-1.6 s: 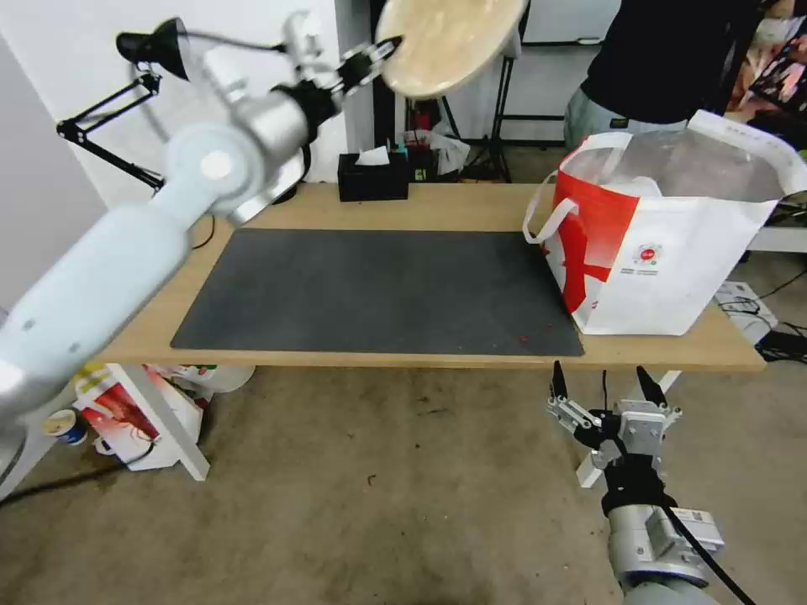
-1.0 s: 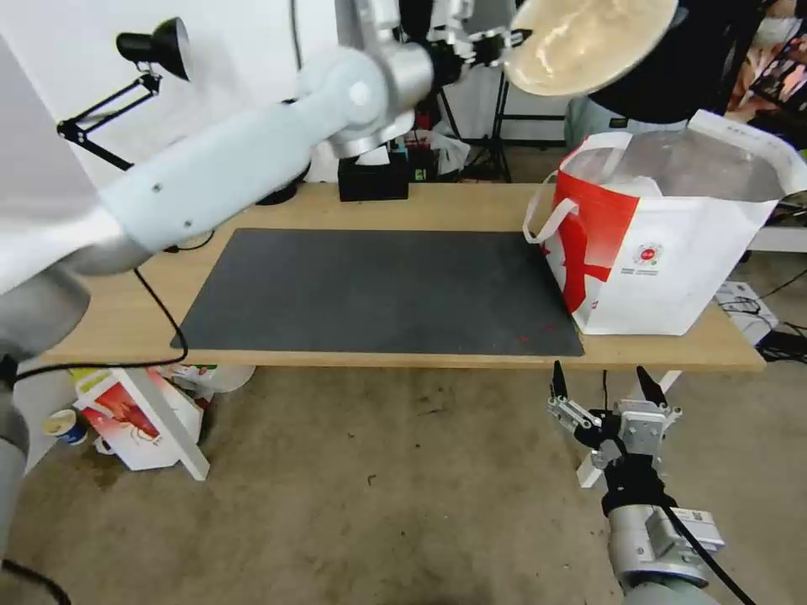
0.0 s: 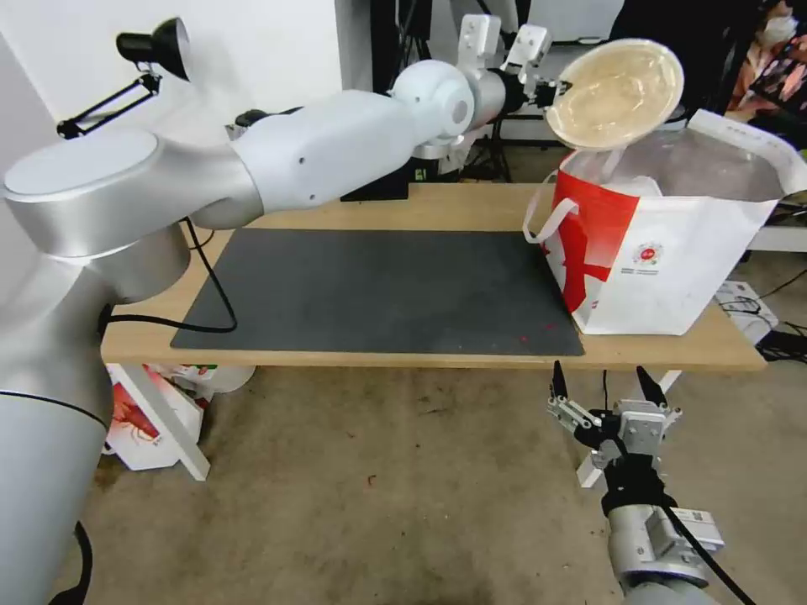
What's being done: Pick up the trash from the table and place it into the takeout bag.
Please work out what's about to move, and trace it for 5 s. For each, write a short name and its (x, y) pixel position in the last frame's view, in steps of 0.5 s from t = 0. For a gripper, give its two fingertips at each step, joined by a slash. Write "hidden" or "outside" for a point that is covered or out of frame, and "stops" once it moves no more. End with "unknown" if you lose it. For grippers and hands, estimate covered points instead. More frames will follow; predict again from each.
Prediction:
beige plastic food bowl: (615, 95) (642, 93) (665, 96) (657, 120) (649, 135) (641, 150) (624, 156) (613, 158) stops
robot's left gripper: (567, 86)/(567, 86) (599, 87)/(599, 87) (614, 83)/(615, 83) (605, 110)/(605, 110) (594, 132)/(595, 132) (594, 142)/(594, 142) (586, 139)/(606, 148) (578, 122)/(630, 145) (584, 126)/(636, 150) (600, 132)/(652, 158) (577, 126)/(618, 163)

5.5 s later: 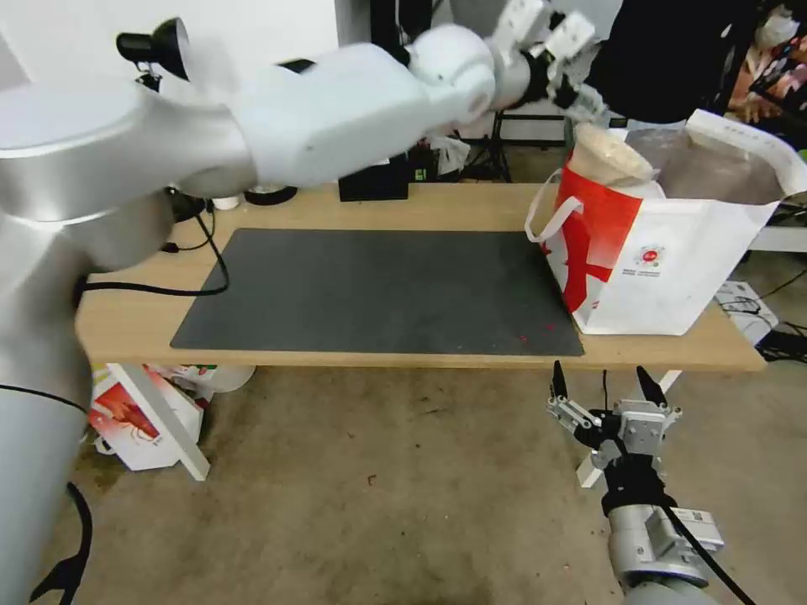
robot's left gripper: (562, 57)/(610, 94) outside/(564, 26) outside/(387, 20) (170, 98)/(251, 122) (212, 221)/(287, 235) (233, 270)/(306, 280) (228, 290)/(302, 300) (221, 305)/(296, 312) (232, 338)/(302, 339) (233, 360)/(301, 359) (236, 366)/(303, 366)

